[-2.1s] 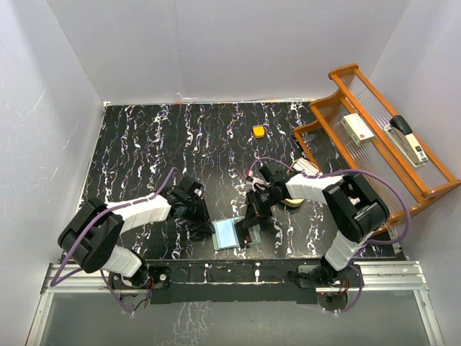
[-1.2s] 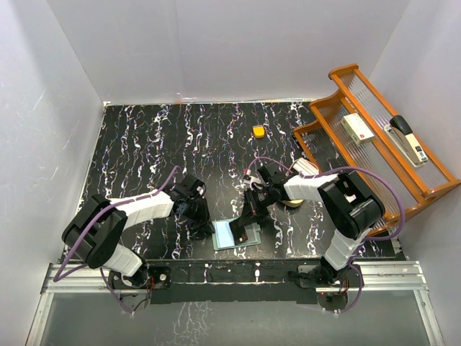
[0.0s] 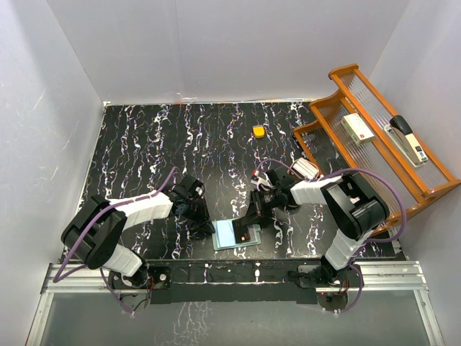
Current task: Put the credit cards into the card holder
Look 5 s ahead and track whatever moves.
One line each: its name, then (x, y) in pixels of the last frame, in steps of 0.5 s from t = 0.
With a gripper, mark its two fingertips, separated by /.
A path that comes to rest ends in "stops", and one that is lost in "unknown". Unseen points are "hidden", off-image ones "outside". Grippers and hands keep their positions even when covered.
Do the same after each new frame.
black credit card: (241, 231) (242, 231) (242, 232) (240, 232) (239, 231) (238, 231) (237, 231) (238, 230) (232, 232) (227, 231) (225, 228)
robot's left gripper: (213, 231)/(214, 230) (213, 231)/(214, 230) (213, 231)/(214, 230) (213, 231)/(214, 230) (213, 231)/(214, 230) (214, 231)/(215, 230) (214, 231)/(215, 230) (214, 231)/(215, 230) (214, 231)/(215, 230) (214, 230)/(215, 230) (207, 219)/(216, 215)
robot's right gripper: (243, 224)/(243, 224) (243, 224)/(244, 225) (242, 226)/(243, 226) (241, 226)/(242, 226) (240, 224)/(241, 225) (239, 224)/(239, 225) (237, 223)/(240, 224) (240, 220)/(249, 221) (230, 229)/(238, 229) (226, 229)/(233, 230) (231, 219)/(240, 218)

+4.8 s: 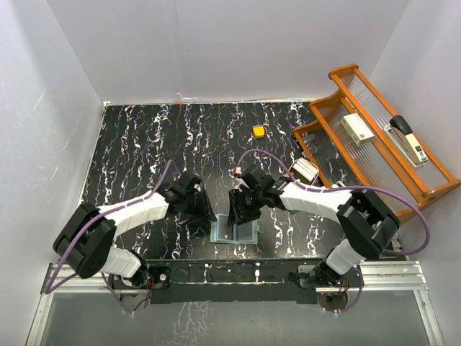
black credit card: hidden hidden hidden hidden hidden hidden hidden hidden (270, 182) (246, 195) (240, 198)
robot's left gripper: (209, 222)/(216, 220) (197, 215)/(216, 209) (189, 215)/(212, 213) (189, 215)/(211, 214) (189, 215)/(212, 214) (189, 215)/(212, 214) (189, 215)/(211, 214) (191, 217)/(212, 216) (205, 211)/(220, 205) (225, 198)/(232, 192) (231, 192)/(235, 188)
robot's right gripper: (228, 223)/(238, 223) (251, 187)/(263, 184) (287, 171)/(302, 166) (296, 176)/(307, 170) (300, 174)/(308, 170) (301, 174)/(308, 171) (303, 171)/(305, 170) (294, 173)/(295, 172) (273, 180)/(275, 180) (251, 192)/(252, 192) (247, 194)/(247, 194)

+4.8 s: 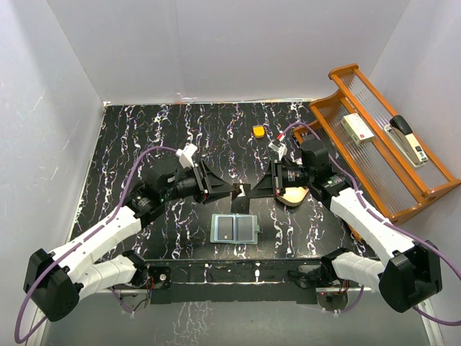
black credit card: (241, 198) (240, 198) (238, 199) (233, 203) (229, 214) (230, 224) (229, 227) (229, 230) stops
robot's left gripper: (230, 193)/(234, 188) (233, 190)/(234, 189) (232, 189)/(232, 188) (226, 195)/(227, 194) (225, 203)/(225, 202) (225, 215)/(226, 214) (225, 219)/(226, 219) (225, 221)/(225, 221) (224, 223)/(224, 222) stops
robot's right gripper: (247, 195)/(248, 195) (247, 193)/(247, 193) (246, 195)/(247, 195) (247, 195)/(252, 198) (254, 204)/(261, 206) (252, 217)/(259, 218) (252, 223)/(257, 223) (254, 223)/(256, 223) (255, 222)/(259, 222) (250, 220)/(257, 220) (251, 222)/(255, 222)

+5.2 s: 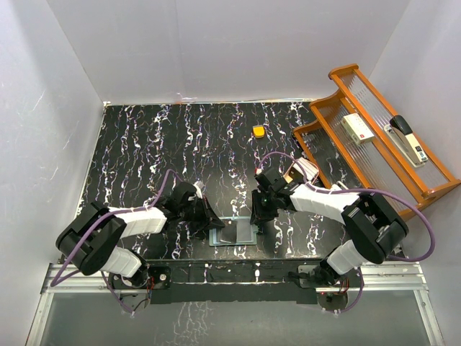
black credit card: (228, 231) (228, 230) (231, 229) (232, 230) (232, 230) (234, 230) (238, 231) (238, 231) (243, 229) stops
robot's left gripper: (223, 225)/(224, 224) (223, 222)/(224, 221) (226, 222)/(227, 222) (224, 222)/(231, 218) (223, 223)/(231, 218) (226, 225)/(235, 219) (232, 226)/(240, 220) (236, 225)/(244, 219) (221, 219)/(231, 212) (207, 227)/(218, 220) (209, 230)/(219, 223)
robot's right gripper: (251, 222)/(254, 222) (251, 222)/(254, 222) (251, 225)/(255, 225) (250, 222)/(257, 222) (251, 229)/(258, 230) (248, 230)/(254, 232) (245, 230)/(251, 232) (242, 231)/(248, 232) (249, 225)/(256, 224) (245, 219)/(251, 214) (250, 225)/(256, 219)

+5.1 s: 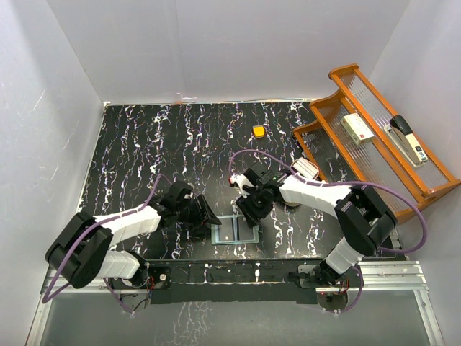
pale green card holder: (235, 230) (236, 229) (236, 228) (236, 228) (226, 224) (220, 223) (218, 223) (217, 223) (215, 223) stops
black credit card: (226, 229) (227, 229) (228, 228) (227, 227) (217, 224) (212, 222) (210, 221) (209, 222) (206, 222) stops
black credit card: (246, 229) (246, 229) (245, 229) (244, 229) (235, 224) (230, 223) (228, 223) (227, 223) (224, 222) stops
robot's left gripper: (211, 230)/(220, 223) (212, 229)/(221, 222) (220, 221)/(225, 215) (218, 220)/(219, 220) (205, 218)/(206, 218) (199, 216)/(200, 215) (198, 216)/(199, 215) (198, 216)/(198, 216) (191, 219)/(192, 218) stops
robot's right gripper: (249, 226)/(255, 220) (248, 223)/(255, 221) (249, 223)/(255, 222) (247, 220)/(254, 218) (242, 211)/(248, 204) (244, 219)/(246, 210) (238, 228)/(239, 219) (236, 224)/(236, 221) (234, 216)/(234, 215) (233, 216)/(234, 215) (236, 219)/(237, 218)

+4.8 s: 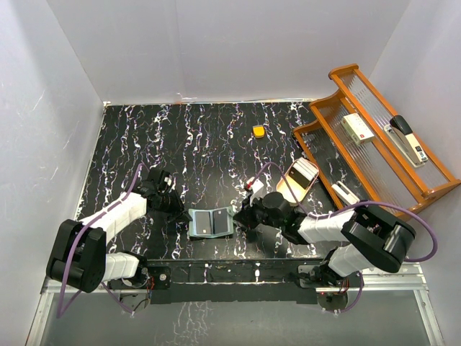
pale green card holder: (212, 223) (214, 223) (215, 224) (217, 224) (219, 224) (224, 225) (227, 225) stops
black credit card: (202, 223) (205, 223) (207, 223) (209, 223) (211, 223) (214, 223) hidden hidden hidden hidden hidden
robot's left gripper: (190, 219)/(191, 219) (192, 218)/(193, 218) (195, 218)/(196, 218) (195, 218)/(196, 217) (203, 212)/(206, 208) (212, 214)/(216, 208) (219, 220)/(224, 216) (221, 222)/(224, 219) stops
robot's right gripper: (234, 216)/(235, 215) (234, 222)/(240, 217) (225, 211)/(236, 206) (237, 217)/(243, 215) (239, 218)/(242, 217) (238, 217)/(240, 216) (236, 215)/(242, 213) (236, 217)/(245, 216) (232, 220)/(241, 220) (228, 223)/(236, 221) (232, 215)/(238, 215)

